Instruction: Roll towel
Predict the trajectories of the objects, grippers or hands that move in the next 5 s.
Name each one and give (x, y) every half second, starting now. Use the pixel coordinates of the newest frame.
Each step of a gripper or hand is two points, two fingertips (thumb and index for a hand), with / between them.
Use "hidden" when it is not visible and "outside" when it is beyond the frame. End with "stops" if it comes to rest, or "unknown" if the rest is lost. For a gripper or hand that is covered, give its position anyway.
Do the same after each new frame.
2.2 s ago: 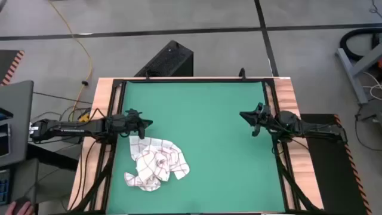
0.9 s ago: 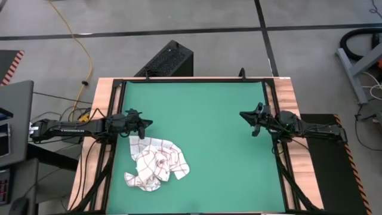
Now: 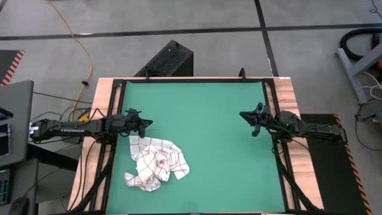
robot's left gripper: (153, 121)/(153, 121) (151, 115)/(151, 115) (148, 109)/(148, 109) (149, 104)/(148, 104) (138, 108)/(140, 113) (134, 125)/(137, 131) (132, 136)/(135, 141) (134, 132)/(137, 138) (133, 134)/(136, 140) (141, 141)/(141, 141) (147, 136)/(147, 136)
robot's right gripper: (238, 114)/(239, 113) (239, 114)/(239, 112) (240, 113)/(240, 112) (244, 112)/(243, 109) (237, 114)/(236, 107) (223, 125)/(223, 120) stops

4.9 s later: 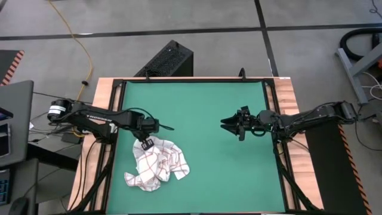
white checkered towel: (157, 162) (159, 164) (162, 163) (167, 161) (171, 155) (173, 144) (175, 140) (177, 146) (179, 148) stops
robot's left gripper: (147, 136)/(147, 136) (154, 134)/(154, 134) (170, 135)/(170, 135) (180, 127)/(180, 127) (181, 113)/(181, 113) (172, 91)/(172, 91) (175, 98)/(175, 98) (187, 114)/(186, 116) (192, 127)/(191, 130) (201, 127)/(199, 131) (201, 130)/(200, 134)
robot's right gripper: (221, 126)/(220, 121) (204, 118)/(206, 111) (191, 132)/(193, 126) (183, 138)/(183, 132) (182, 139)/(182, 133) (184, 131)/(184, 131) (194, 123)/(194, 123) (205, 155)/(205, 155) (208, 163)/(208, 163) stops

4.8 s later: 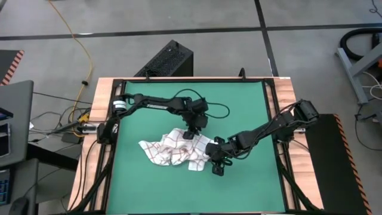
white checkered towel: (180, 149) (180, 149) (180, 149) (177, 132) (172, 114) (176, 93) (184, 92) (191, 90) (192, 113) (194, 124) (194, 125)
robot's left gripper: (202, 130)/(200, 134) (199, 133)/(197, 137) (196, 135)/(196, 135) (182, 103)/(182, 103) (157, 89)/(157, 89) (150, 39)/(150, 39) (167, 12)/(167, 13) (153, 102)/(153, 102) (147, 142)/(147, 142) (170, 140)/(169, 147) (194, 141)/(192, 147)
robot's right gripper: (208, 162)/(208, 162) (208, 162)/(208, 161) (207, 162)/(207, 162) (203, 146)/(203, 146) (185, 112)/(185, 111) (203, 50)/(203, 50) (234, 16)/(235, 16) (216, 101)/(217, 101) (206, 150)/(206, 150) (212, 159)/(212, 159) (213, 161)/(213, 161)

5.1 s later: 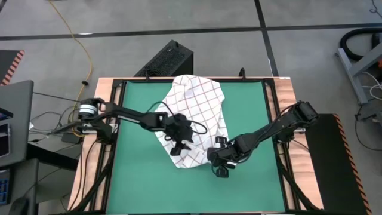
robot's left gripper: (194, 143)/(192, 149) (195, 147)/(193, 153) (194, 147)/(192, 153) (192, 152)/(191, 156) (192, 152)/(192, 152) (182, 140)/(182, 140) (170, 139)/(170, 139) (170, 136)/(170, 136) (167, 120)/(167, 120) stops
robot's right gripper: (213, 161)/(213, 161) (213, 162)/(213, 161) (212, 162)/(212, 162) (212, 162)/(212, 162) (212, 161)/(212, 161) (209, 157)/(209, 156) (207, 159)/(208, 151) (202, 157)/(205, 149) (206, 164)/(207, 155) (199, 171)/(200, 162) (203, 168)/(204, 161)

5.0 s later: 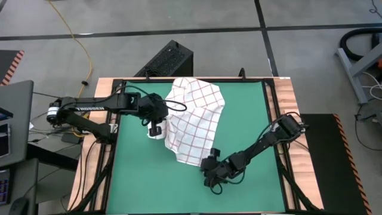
white checkered towel: (190, 119) (189, 121) (188, 121) (188, 121) (188, 121) (188, 121) (188, 121) (187, 114) (184, 105) (186, 76) (189, 59)
robot's left gripper: (167, 118)/(167, 118) (156, 130)/(154, 135) (158, 132)/(155, 139) (155, 124)/(153, 131) (155, 125)/(152, 132) (154, 127)/(153, 131) (153, 126)/(153, 126) (154, 118)/(154, 118) (146, 92)/(146, 92) (144, 38)/(144, 38) outside
robot's right gripper: (203, 168)/(204, 161) (203, 164)/(203, 164) (204, 165)/(204, 164) (204, 166)/(204, 166) (204, 164)/(204, 164) (204, 164)/(204, 164) (205, 164)/(205, 164) (203, 136)/(203, 136) (219, 90)/(219, 90) (243, 38)/(243, 38) outside

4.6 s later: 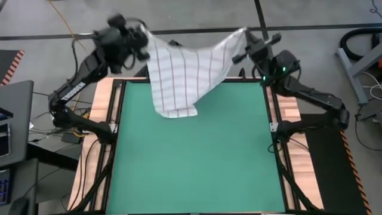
white checkered towel: (187, 70) (190, 56) (193, 42) (193, 34) (192, 41) (191, 54) (190, 67) (189, 88) (190, 109) (192, 125) (193, 133)
hand on the left: outside outside (67, 190)/(41, 185) (78, 173)/(55, 174) outside outside outside outside outside outside outside
hand on the right: outside outside (295, 185)/(303, 174) (288, 164)/(299, 153) outside outside outside outside outside outside outside
robot's left gripper: (138, 23)/(138, 23) outside outside outside outside (135, 4)/(135, 4) (130, 55)/(130, 55) (127, 82)/(127, 82) (140, 125)/(140, 125) (130, 152)/(130, 152) (133, 146)/(133, 146)
robot's right gripper: (245, 29)/(245, 29) outside outside outside outside outside (240, 57)/(240, 57) (237, 91)/(237, 91) (219, 131)/(219, 131) (226, 161)/(226, 161) (231, 168)/(231, 168)

